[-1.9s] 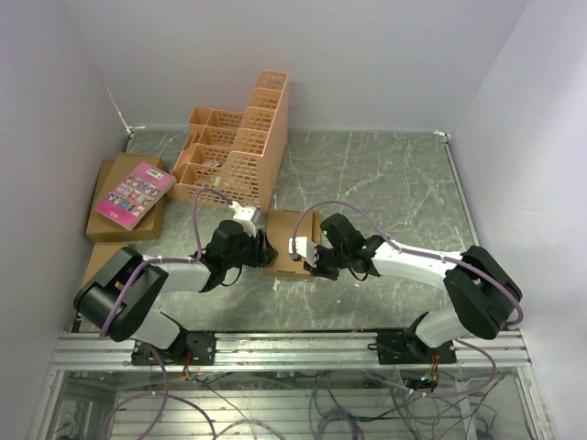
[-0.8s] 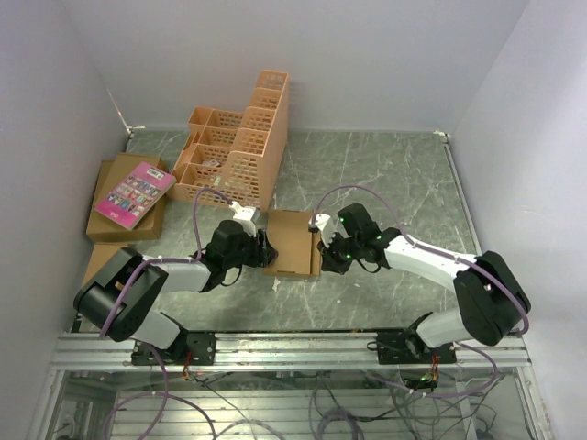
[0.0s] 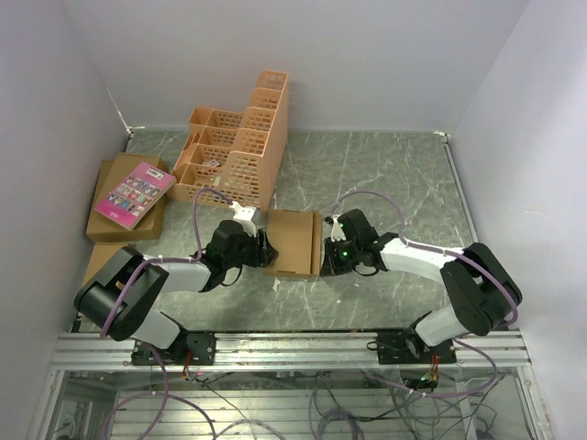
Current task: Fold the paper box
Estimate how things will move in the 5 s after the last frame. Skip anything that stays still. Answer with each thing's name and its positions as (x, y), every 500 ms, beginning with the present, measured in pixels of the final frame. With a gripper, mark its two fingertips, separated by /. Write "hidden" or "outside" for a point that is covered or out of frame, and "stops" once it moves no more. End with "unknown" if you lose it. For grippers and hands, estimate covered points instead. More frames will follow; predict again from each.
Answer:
brown cardboard box: (293, 244) (294, 244) (299, 246) (299, 246) (298, 246) (304, 251) (310, 260) (315, 264) stops
robot's left gripper: (266, 251)/(277, 254) (267, 250)/(279, 252) (268, 247)/(282, 251) (257, 247)/(274, 250) (253, 268)/(253, 268) (261, 276)/(261, 276) (269, 262)/(269, 262) (273, 246)/(277, 247) (281, 236)/(291, 245) (283, 262)/(284, 295) (290, 271)/(286, 301)
robot's right gripper: (321, 273)/(322, 273) (314, 275)/(315, 275) (313, 278)/(314, 278) (336, 236)/(342, 233) (327, 196)/(328, 196) (316, 215)/(316, 215) (339, 245)/(339, 244) (350, 255)/(352, 253) (345, 234)/(348, 230) (345, 238)/(349, 229) (344, 242)/(347, 233)

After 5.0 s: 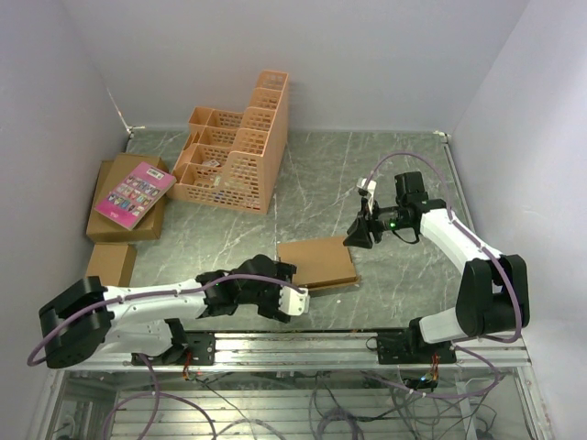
robot's left gripper: (289, 271)/(286, 301) (289, 268)/(287, 297) (291, 274)/(289, 295) (290, 276)/(288, 295) (292, 276)/(290, 292) stops
robot's right gripper: (344, 242)/(347, 233) (343, 245)/(346, 236) (347, 243)/(353, 238) (356, 237)/(363, 235) (354, 233)/(367, 225) (366, 264)/(374, 267) (369, 273)/(373, 275) (362, 271)/(366, 273) (359, 273)/(364, 275) (359, 275)/(364, 277) (357, 278)/(363, 279)

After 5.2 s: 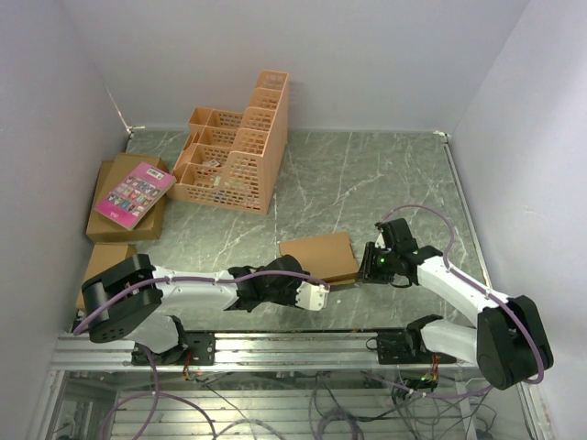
robot's right gripper: (357, 278)/(363, 279) (355, 278)/(363, 279) (354, 278)/(361, 279) (355, 279)/(360, 279) (354, 280)/(359, 280) (354, 282)/(359, 282) (354, 283)/(358, 282) (353, 284)/(358, 284) (353, 287)/(356, 287) stops

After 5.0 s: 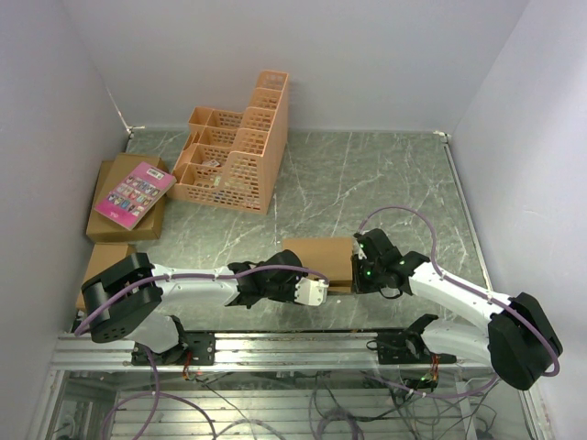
robot's right gripper: (352, 289)/(356, 289) (351, 289)/(356, 289) (353, 289)/(356, 288) (352, 289)/(355, 288) (351, 285)/(356, 285) (352, 277)/(361, 277) (335, 230)/(352, 208) (364, 291)/(355, 256) (364, 302)/(353, 271) (355, 294)/(347, 268) (356, 287)/(351, 272)

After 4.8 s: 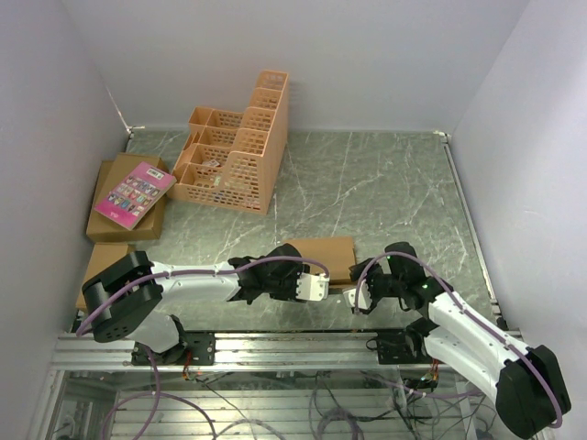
robot's left gripper: (294, 274)/(293, 290) (294, 274)/(293, 290) (294, 273)/(292, 290) (290, 258)/(290, 286) (291, 272)/(288, 297) (293, 274)/(292, 281) (294, 274)/(294, 279) (299, 257)/(301, 284) (303, 269)/(303, 280) (303, 258)/(307, 282) (281, 250)/(304, 259)
robot's right gripper: (355, 288)/(349, 269) (354, 282)/(351, 273) (353, 279)/(351, 271) (354, 284)/(351, 272) (354, 284)/(351, 272) (352, 279)/(351, 273) (353, 283)/(351, 270) (354, 287)/(351, 264) (352, 276)/(351, 268) (354, 277)/(354, 253) (348, 234)/(363, 217)

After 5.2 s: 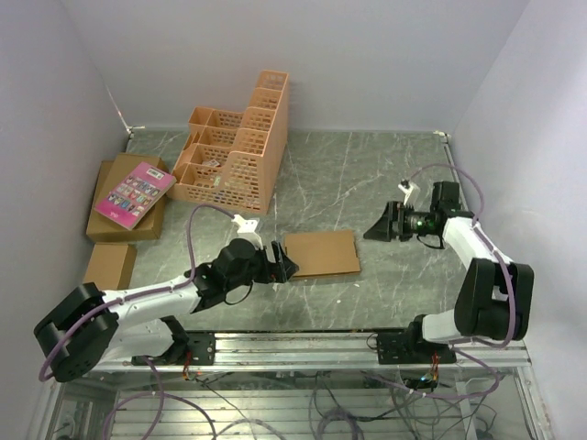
brown cardboard box: (322, 254) (322, 254) (322, 254) (324, 251) (326, 247) (317, 239) (308, 224) (298, 229) (299, 247) stops
robot's left gripper: (274, 264)/(296, 265) (272, 262)/(295, 258) (277, 260)/(298, 256) (283, 265)/(302, 259) (300, 257)/(305, 255) (289, 245)/(296, 244) (296, 218)/(307, 222) (307, 228)/(314, 239) (315, 252)/(335, 276) (281, 257)/(301, 260) (233, 179)/(255, 185)
robot's right gripper: (364, 235)/(376, 235) (353, 254)/(359, 258) (355, 255)/(357, 258) (357, 255)/(358, 258) (358, 254)/(360, 258) (375, 237)/(378, 240) (387, 225)/(394, 226) (398, 224)/(405, 225) (398, 225)/(405, 227) (395, 229)/(404, 225) (418, 151)/(452, 125)

